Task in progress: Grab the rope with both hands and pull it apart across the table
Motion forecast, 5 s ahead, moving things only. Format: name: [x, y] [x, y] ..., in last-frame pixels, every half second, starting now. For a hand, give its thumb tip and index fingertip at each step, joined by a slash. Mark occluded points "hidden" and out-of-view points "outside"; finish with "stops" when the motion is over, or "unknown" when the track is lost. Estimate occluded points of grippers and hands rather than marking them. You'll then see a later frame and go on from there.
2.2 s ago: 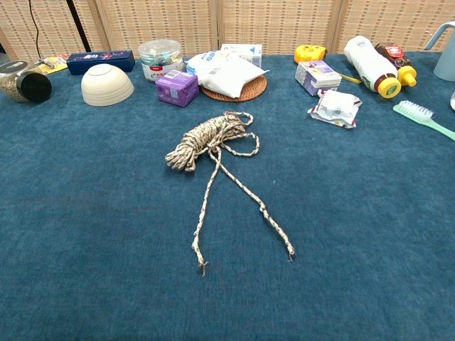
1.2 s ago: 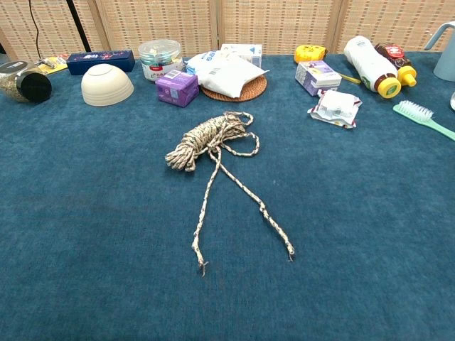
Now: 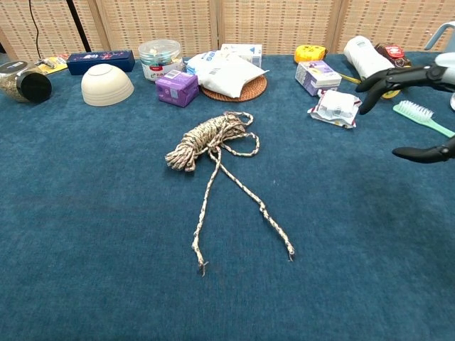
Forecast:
right robot hand: [394, 151]/[362, 112] [337, 161]/[309, 135] [305, 171]/[282, 152] [280, 180]/[259, 164] [259, 190]/[238, 178] [262, 199]/[245, 186] [264, 204]/[249, 192] [265, 208]/[252, 198] [264, 211]/[253, 203] [262, 210]/[255, 204] [262, 210]/[257, 203]

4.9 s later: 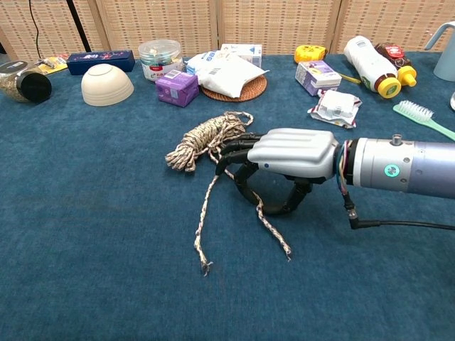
left robot hand: outside outside outside outside outside outside outside [21, 140]/[53, 116] [74, 164]/[99, 148] [127, 190]/[147, 178] [153, 199]/[171, 189]
right robot hand: [262, 210]/[257, 203] [263, 209]/[258, 203] [264, 209]/[260, 202] [265, 205]/[262, 200] [266, 202]/[262, 197] [271, 199]/[267, 194] [278, 194]/[274, 188] [287, 189]/[284, 182] [290, 190]/[286, 183] [293, 193]/[289, 185] [297, 190]/[294, 183]

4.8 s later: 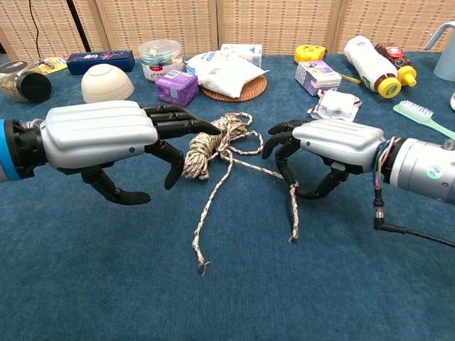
beige braided rope bundle: [225, 156] [227, 156] [229, 156] [230, 156] [232, 156] stops
left robot hand: [149, 198]/[168, 187] [159, 202]/[177, 191] [169, 210]/[188, 200] [179, 217]/[198, 208] [192, 223]/[208, 216] [200, 222]/[221, 215] [203, 224]/[225, 219] [204, 223]/[217, 220] [205, 223]/[215, 221] stops
right robot hand: [296, 191]/[293, 184] [298, 188]/[295, 182] [303, 185]/[300, 178] [309, 183]/[306, 175] [313, 182]/[310, 175] [317, 181]/[314, 174] [318, 180]/[315, 173] stops

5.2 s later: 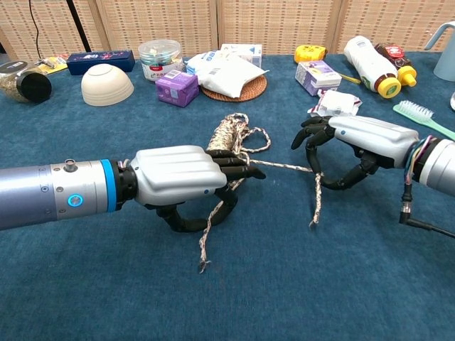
beige braided rope bundle: [235, 156] [236, 156] [237, 156] [237, 156] [232, 153] [227, 148] [225, 145] [223, 143] [222, 143] [221, 143] [208, 141]
left robot hand: [207, 224]/[213, 222] [206, 223]/[212, 222] [203, 217]/[210, 216] [190, 197]/[196, 195] [148, 157]/[154, 155] [101, 118]/[108, 115] [52, 94]/[59, 91] outside outside outside outside
right robot hand: [321, 180]/[318, 173] [321, 180]/[318, 172] [322, 178]/[319, 170] [326, 172]/[323, 165] [333, 151]/[330, 144] [341, 130]/[337, 123] [355, 119]/[352, 111] [375, 110]/[372, 102] [399, 109]/[396, 101] [422, 108]/[419, 100] [445, 105]/[442, 97]

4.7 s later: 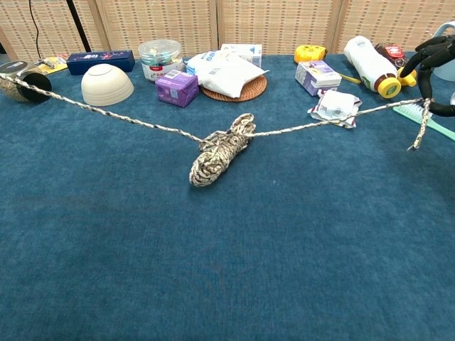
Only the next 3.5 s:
beige braided rope bundle: [222, 143] [199, 139] [199, 141] [199, 141] [199, 144] stops
left robot hand: outside outside outside [49, 56]/[58, 55] [61, 78]/[77, 26] outside outside outside
right robot hand: [430, 107]/[427, 99] [454, 104]/[451, 96] [430, 104]/[427, 97] [389, 104]/[381, 96] [377, 113]/[365, 68] [417, 110]/[412, 38] outside outside

